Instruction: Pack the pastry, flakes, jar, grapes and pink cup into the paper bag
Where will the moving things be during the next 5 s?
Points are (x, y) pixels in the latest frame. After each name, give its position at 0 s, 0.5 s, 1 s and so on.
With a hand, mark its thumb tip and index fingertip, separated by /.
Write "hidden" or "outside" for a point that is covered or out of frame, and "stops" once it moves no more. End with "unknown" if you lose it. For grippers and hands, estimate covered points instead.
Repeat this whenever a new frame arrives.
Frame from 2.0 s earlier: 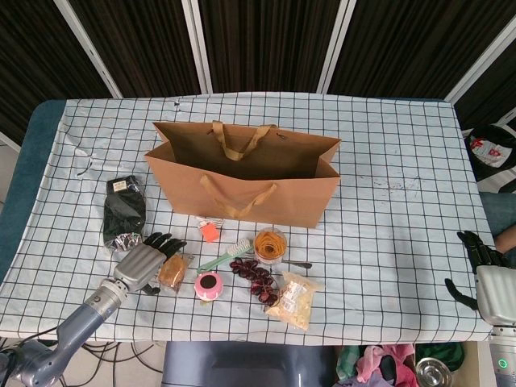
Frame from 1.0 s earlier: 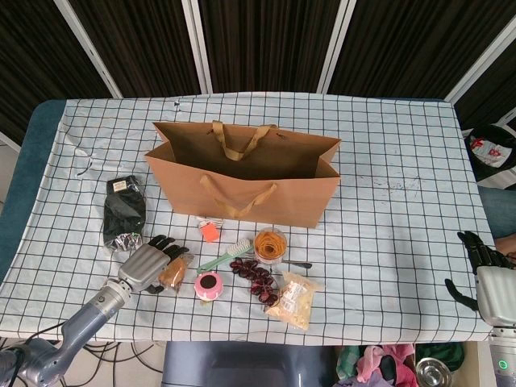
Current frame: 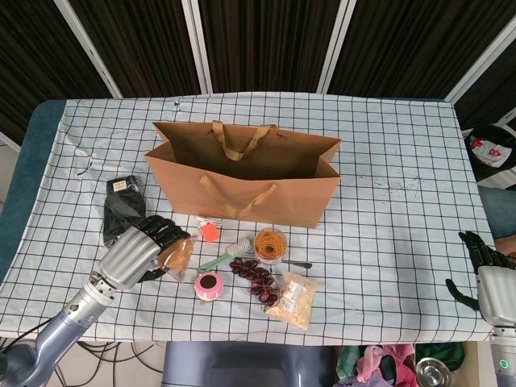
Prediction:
wrapped brown pastry: (175, 255) (199, 208) (234, 151) (237, 148) hidden hidden hidden hidden hidden hidden hidden
left robot hand: (165, 270)/(189, 236) (187, 226)/(215, 184) (224, 173)/(249, 121) (211, 171)/(234, 111) (151, 195)/(173, 135) (78, 247)/(78, 193) (63, 271)/(60, 219) (60, 268)/(55, 216) stops
right robot hand: (447, 280)/(460, 233) (446, 280)/(457, 234) (446, 281)/(456, 234) (447, 281)/(459, 234) (443, 283)/(454, 236) (413, 289)/(415, 241) (346, 314)/(320, 273) (292, 318)/(263, 286) (284, 313)/(257, 287) (284, 313)/(259, 292) (289, 310)/(263, 289)

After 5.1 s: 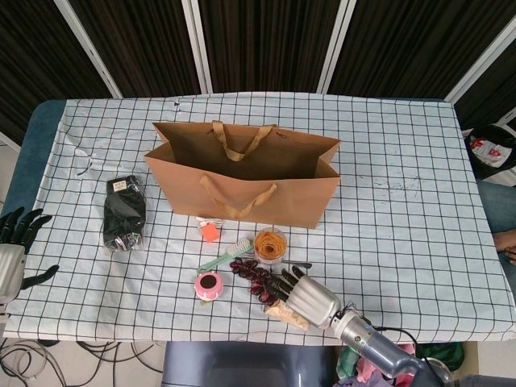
clear bag of flakes: (293, 300) (293, 302) (293, 303) (289, 306) (286, 304) (288, 294) (296, 271) (316, 240) (343, 193) (313, 155) (256, 159)
left robot hand: (58, 267)/(52, 217) (58, 267)/(52, 217) (59, 269)/(54, 219) (60, 269)/(56, 220) (60, 270)/(56, 221) (60, 271)/(56, 222) (59, 271)/(54, 222) (56, 271)/(50, 221) (53, 270)/(45, 219) (50, 268)/(42, 219) (48, 268)/(40, 219)
right robot hand: (289, 309)/(264, 288) (293, 306)/(268, 281) (296, 305)/(270, 279) (293, 310)/(264, 286) (293, 308)/(263, 280) (299, 301)/(270, 266) (308, 281)/(283, 238) (327, 254)/(310, 204) (352, 209)/(345, 150) (322, 169)/(309, 106) (268, 168)/(244, 109)

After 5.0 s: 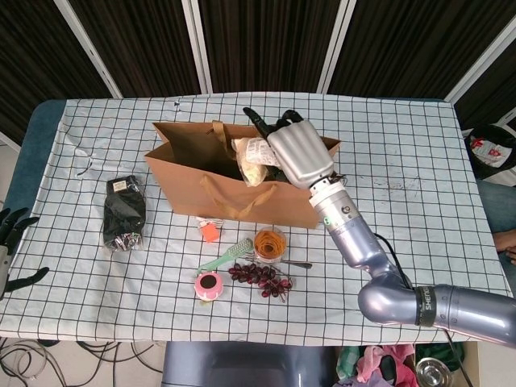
right robot hand: (268, 168)/(244, 109) (270, 172)/(246, 114) (342, 171)/(330, 106) (367, 251)/(350, 197) (328, 282)/(303, 239) (295, 273)/(267, 239) (282, 268)/(252, 234) (277, 265)/(247, 232) (274, 262)/(246, 229) (273, 262)/(246, 231) (273, 263)/(249, 235)

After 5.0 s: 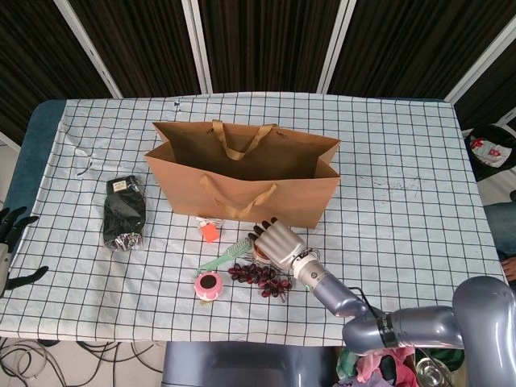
clear jar with orange contents: (268, 246) (275, 244) (317, 227) (367, 169) (323, 137) (258, 156) (263, 164) (284, 183) stops
left robot hand: (48, 268)/(39, 218) (47, 268)/(37, 218) (50, 269)/(41, 219) (49, 269)/(40, 219) (47, 268)/(38, 218) (45, 268)/(35, 218) (44, 268)/(34, 219) (45, 269)/(35, 219) (47, 270)/(38, 220) (45, 268)/(34, 216) (39, 266)/(21, 209)
right robot hand: (273, 263)/(249, 235) (282, 259)/(258, 229) (324, 246)/(306, 207) (367, 195)/(362, 144) (324, 163)/(317, 108) (264, 178)/(247, 130) (266, 180)/(249, 130) (298, 177)/(286, 109) (364, 190)/(365, 120) (377, 267)/(368, 209) (311, 297)/(295, 244)

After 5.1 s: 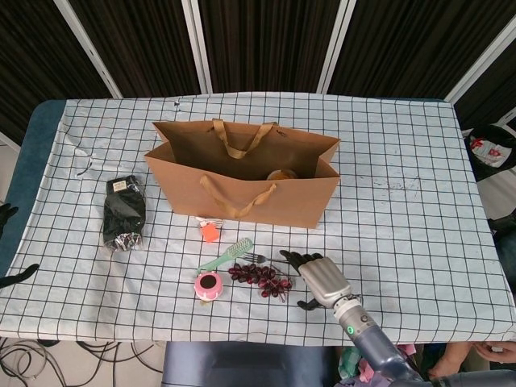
bunch of red grapes: (260, 279) (260, 279) (260, 279) (262, 279) (265, 280) (280, 259) (361, 195) (326, 163) (259, 142) hidden hidden
right robot hand: (298, 303)/(281, 252) (278, 301)/(261, 255) (272, 299)/(255, 257) (271, 295)/(256, 260) (271, 292)/(259, 265) (287, 270)/(277, 245) (363, 217)/(361, 182) (330, 183)/(325, 150) (265, 156)/(256, 129) (268, 164)/(260, 106) (337, 173)/(337, 103)

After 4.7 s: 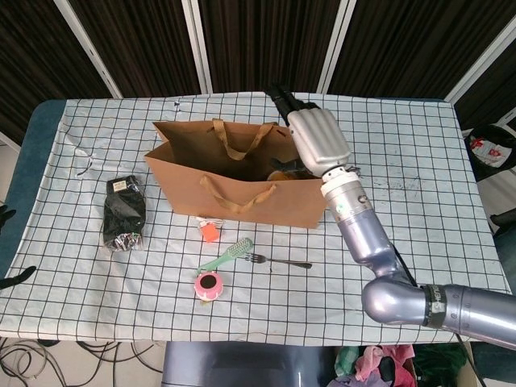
pink cup: (209, 286) (209, 286) (209, 286) (209, 286) (209, 286) (209, 286) (209, 286) (209, 287) (208, 287) (230, 271) (324, 223)
right robot hand: (272, 160)/(268, 87) (381, 182)/(384, 114) (366, 260)/(347, 206) (296, 301)/(262, 259) (252, 307)/(213, 271) (233, 302)/(195, 268) (229, 301)/(193, 269) (223, 300)/(193, 274) (219, 299)/(193, 275) (240, 284)/(217, 256) (328, 241)/(315, 206)

